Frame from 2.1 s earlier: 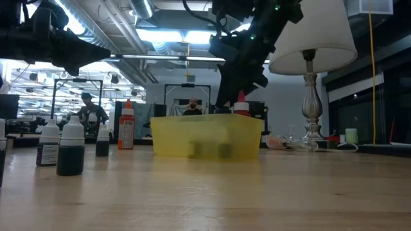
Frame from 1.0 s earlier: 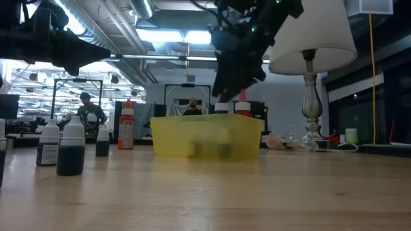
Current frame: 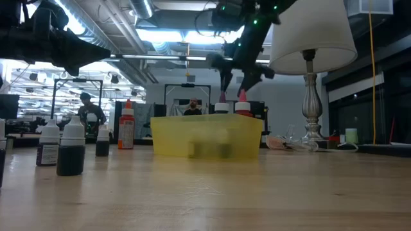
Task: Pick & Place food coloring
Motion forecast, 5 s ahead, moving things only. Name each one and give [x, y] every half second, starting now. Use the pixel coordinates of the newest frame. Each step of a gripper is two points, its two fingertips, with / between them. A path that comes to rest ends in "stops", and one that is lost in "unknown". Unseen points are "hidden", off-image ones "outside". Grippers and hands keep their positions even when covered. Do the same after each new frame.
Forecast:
yellow-capped bottle: hidden hidden hidden hidden hidden hidden [220, 98] [212, 102] [204, 105] [204, 117] [207, 125]
robot's right gripper: [221, 93]/[237, 96] [228, 109]/[245, 110] [235, 121]/[252, 121] [231, 124]/[248, 124] [233, 124]/[244, 124] [227, 115]/[236, 115] [208, 79]/[217, 81] [198, 65]/[209, 68] [193, 86]/[205, 88] [194, 107]/[205, 107] [197, 117]/[208, 116]

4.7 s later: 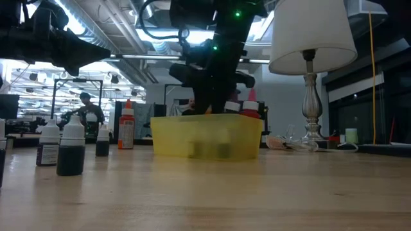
robot's right gripper: [198, 117]/[209, 116] [197, 118]/[209, 117] [193, 105]/[213, 105] [179, 57]/[198, 68] [208, 36]/[220, 55] [254, 28]/[258, 50] [293, 61]/[292, 79] [303, 84]/[306, 97] [306, 83]/[313, 94] [308, 73]/[314, 84] [311, 64]/[316, 77]

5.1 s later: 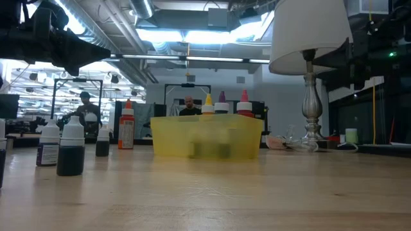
robot's left gripper: [110, 54]/[110, 54] [110, 54]/[110, 54] [110, 54]/[110, 54] [110, 53]/[110, 53] [110, 49]/[110, 49] [110, 48]/[110, 48] [109, 41]/[109, 39] [116, 28]/[117, 16] [130, 33]/[145, 26] [132, 71]/[150, 69] [124, 97]/[140, 101]

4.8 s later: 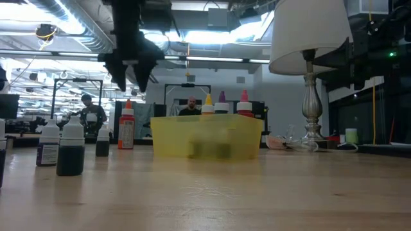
orange bottle: [127, 126] [127, 126] [127, 126] [127, 126] [126, 126] [126, 126] [138, 111] [165, 79] [174, 84] [184, 89] [191, 97]
robot's left gripper: [126, 90]/[144, 91] [121, 109]/[137, 113] [124, 113]/[138, 117] [126, 114]/[140, 117] [124, 114]/[134, 116] [125, 114]/[130, 115] [134, 100]/[140, 100] [159, 70]/[164, 68] [174, 66]/[179, 64] [188, 71]/[188, 70] [190, 84]/[190, 83]

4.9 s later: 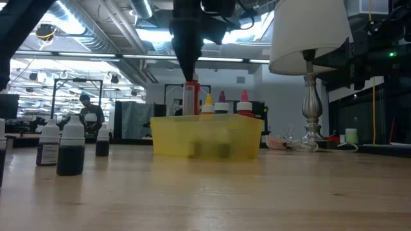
orange bottle: [191, 94] [191, 108] [191, 123] stops
robot's left gripper: [190, 81]/[189, 80] [188, 98]/[187, 98] [191, 109]/[190, 109] [192, 109]/[191, 109] [191, 106]/[190, 106] [187, 83]/[191, 80] [147, 62]/[153, 54] [90, 66]/[89, 58] [34, 71]/[26, 64] outside outside

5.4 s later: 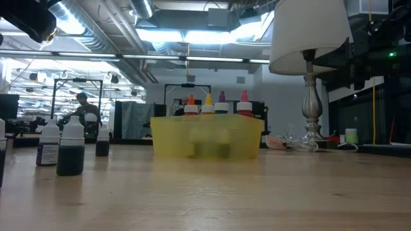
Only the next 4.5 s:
blue bottle: hidden hidden hidden [26, 74] [107, 71] [154, 80] [170, 95] [173, 109] [173, 121] [179, 126]
robot's left gripper: outside outside outside [31, 64]/[27, 60] [111, 59]/[110, 56] [159, 70]/[160, 67] [168, 83]/[169, 82] [175, 95]/[176, 95] [172, 107]/[173, 107] [178, 110]/[179, 111]

